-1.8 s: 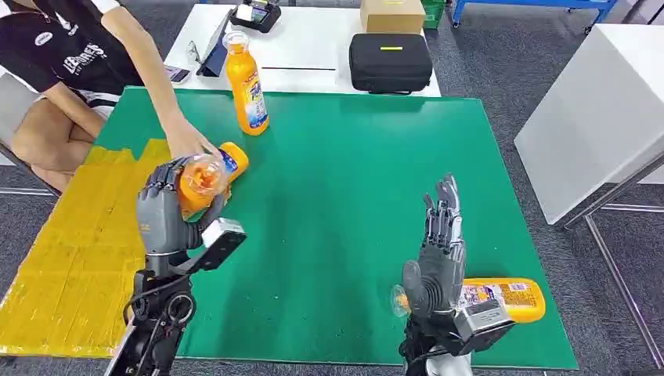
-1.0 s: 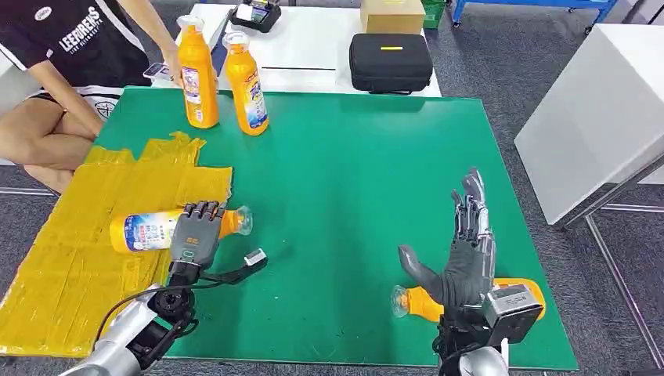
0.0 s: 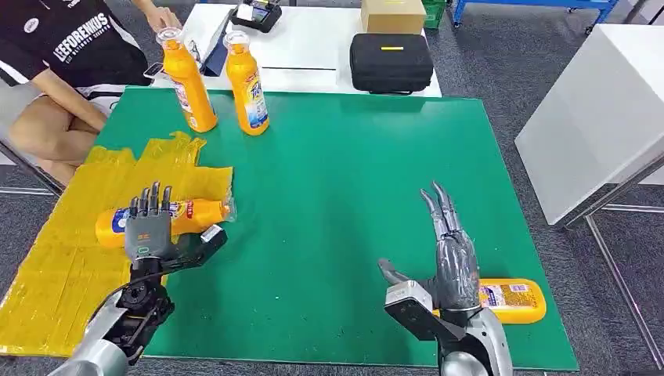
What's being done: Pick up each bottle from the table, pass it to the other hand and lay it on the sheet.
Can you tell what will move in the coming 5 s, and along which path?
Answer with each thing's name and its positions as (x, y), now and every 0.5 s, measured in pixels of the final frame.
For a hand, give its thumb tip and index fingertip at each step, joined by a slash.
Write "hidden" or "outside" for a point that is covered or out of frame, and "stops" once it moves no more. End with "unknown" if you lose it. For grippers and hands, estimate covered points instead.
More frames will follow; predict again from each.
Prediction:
left robot hand: (192, 231)/(169, 186) (229, 217)/(191, 158) (227, 205)/(182, 133) (223, 206)/(180, 130) (220, 210)/(177, 133) (218, 212)/(174, 136) (217, 215)/(174, 140) (219, 212)/(178, 139) (216, 204)/(175, 133) stops
right robot hand: (380, 262)/(433, 184) (437, 302)/(454, 231) (500, 311)/(515, 239) (520, 293)/(527, 234) (508, 283)/(510, 230) (496, 273)/(494, 220) (476, 269)/(478, 203) (451, 281)/(461, 210) (453, 335)/(443, 263) (471, 336)/(461, 268) (499, 320)/(497, 259)
human hand on the right: (161, 31)/(177, 27) (172, 44)/(187, 44) (174, 45)/(190, 45) (173, 45)/(189, 45) (169, 45)/(184, 47) stops

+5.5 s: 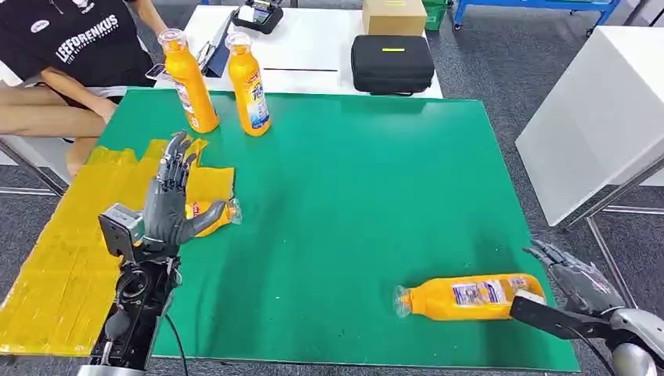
orange juice bottle: (167, 224) (167, 224) (167, 224) (167, 224) (167, 224) (168, 214) (176, 178) (194, 129) (211, 80) (215, 71) (215, 71)
orange juice bottle: (473, 297) (474, 300) (471, 297) (463, 270) (444, 247) (406, 200) (369, 170) (330, 180) (292, 189) (278, 195) (267, 203)
left robot hand: (223, 204)/(185, 133) (225, 204)/(188, 134) (227, 204)/(189, 136) (226, 203)/(188, 135) (229, 207)/(192, 142) (247, 215)/(217, 149) (266, 219)/(243, 149) (271, 218)/(247, 150) (275, 217)/(251, 151) (279, 222)/(263, 149) (281, 225)/(269, 150)
right robot hand: (518, 298)/(524, 248) (510, 310)/(514, 264) (499, 310)/(501, 264) (489, 292)/(490, 256) (469, 276)/(476, 238) (422, 243)/(439, 197) (375, 219)/(403, 173) (342, 230)/(366, 181) (309, 240)/(330, 189) (297, 246)/(317, 194) (290, 252)/(307, 199)
human hand on the right: (167, 46)/(183, 49) (165, 48)/(179, 51) (150, 63)/(163, 65) (164, 56)/(176, 61) (151, 102)/(151, 109) (148, 166)/(129, 183) (169, 145)/(158, 168) (171, 103)/(173, 114) (173, 60)/(189, 61) (154, 48)/(165, 52) (75, 34)/(65, 54)

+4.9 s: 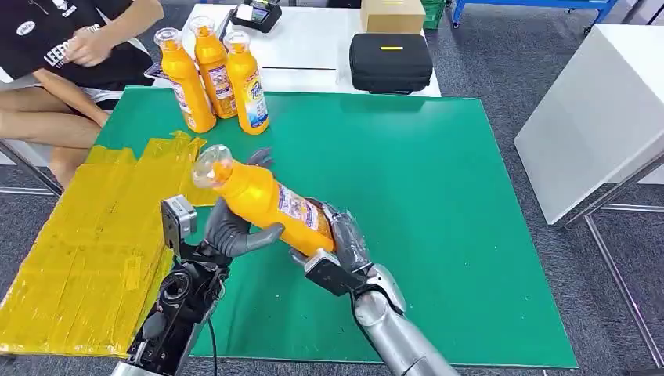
orange juice bottle: (269, 204) (259, 203) (248, 203) (259, 206) (257, 208) (213, 181) (181, 191) (145, 210) (136, 221) (146, 222) (155, 223)
left robot hand: (282, 226)/(271, 151) (277, 221)/(260, 148) (269, 220)/(260, 145) (283, 222)/(273, 165) (286, 221)/(275, 171) (243, 194)/(197, 159) (224, 195)/(190, 154) (190, 208)/(165, 170) (178, 219)/(164, 185) (183, 228)/(180, 191) (187, 235)/(192, 196)
right robot hand: (292, 252)/(309, 199) (284, 249)/(298, 197) (273, 254)/(285, 199) (279, 258)/(291, 203) (270, 275)/(287, 201) (306, 261)/(350, 176) (323, 256)/(392, 162) (336, 258)/(408, 163) (345, 258)/(417, 164) (355, 254)/(429, 162) (364, 250)/(438, 161)
human hand on the right: (75, 34)/(65, 54) outside (68, 135)/(80, 153) (67, 138)/(78, 154) (67, 138)/(79, 155) (68, 138)/(79, 155) (68, 138)/(80, 155) (68, 138)/(80, 155) (57, 121)/(65, 137) (27, 78)/(29, 93) (3, 44)/(0, 57)

